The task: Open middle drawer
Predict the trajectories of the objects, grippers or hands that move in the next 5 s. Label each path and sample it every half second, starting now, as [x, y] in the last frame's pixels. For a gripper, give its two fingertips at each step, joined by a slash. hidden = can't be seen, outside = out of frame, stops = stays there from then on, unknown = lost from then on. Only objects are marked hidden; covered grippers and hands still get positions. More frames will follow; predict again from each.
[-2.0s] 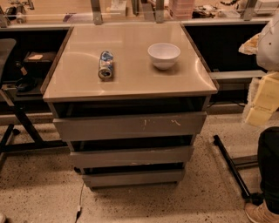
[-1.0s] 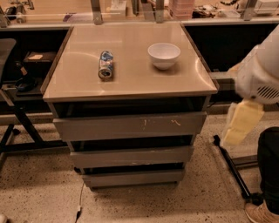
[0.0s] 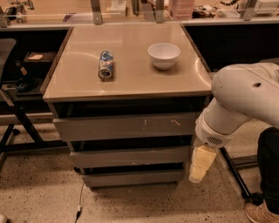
robot gripper with yellow fingers: [194, 180]/[197, 122] [186, 188]/[191, 132] [173, 193]/[181, 143] [166, 193]/[175, 148] [167, 195]/[174, 149] [162, 189]/[171, 148] [158, 185]/[168, 148] [158, 182]/[167, 146] [157, 180]/[166, 146] [157, 181]/[165, 148] [156, 183]/[165, 150]

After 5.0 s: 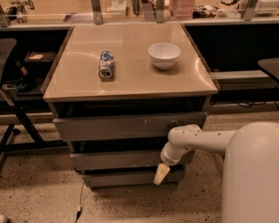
grey wooden drawer: [131, 133] [131, 136] [131, 139] [131, 145] [132, 150] [132, 154] [132, 155] stops
robot gripper with yellow fingers: [156, 183]/[165, 150] [157, 187]/[165, 154] [157, 190]/[165, 156] [158, 198]/[166, 162] [160, 208]/[166, 169] [162, 215]/[167, 174] [163, 218]/[167, 176] [160, 211]/[164, 170] [157, 211]/[161, 172] [154, 211]/[158, 173] [154, 215]/[158, 176]

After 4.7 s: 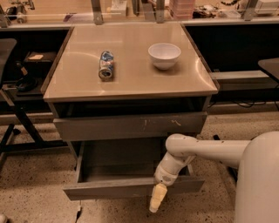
grey wooden drawer: [132, 155] [132, 158] [133, 164] [133, 166] [133, 167] [133, 168] [133, 168] [133, 175] [133, 179] [133, 183] [133, 183]
robot gripper with yellow fingers: [153, 211]/[157, 174] [155, 217]/[158, 178] [157, 221]/[160, 185] [158, 221]/[159, 189] [159, 221]/[159, 191] [159, 221]/[158, 192] [159, 221]/[158, 193] [161, 221]/[158, 200] [163, 221]/[160, 205] [167, 221]/[163, 208] [177, 221]/[171, 207]

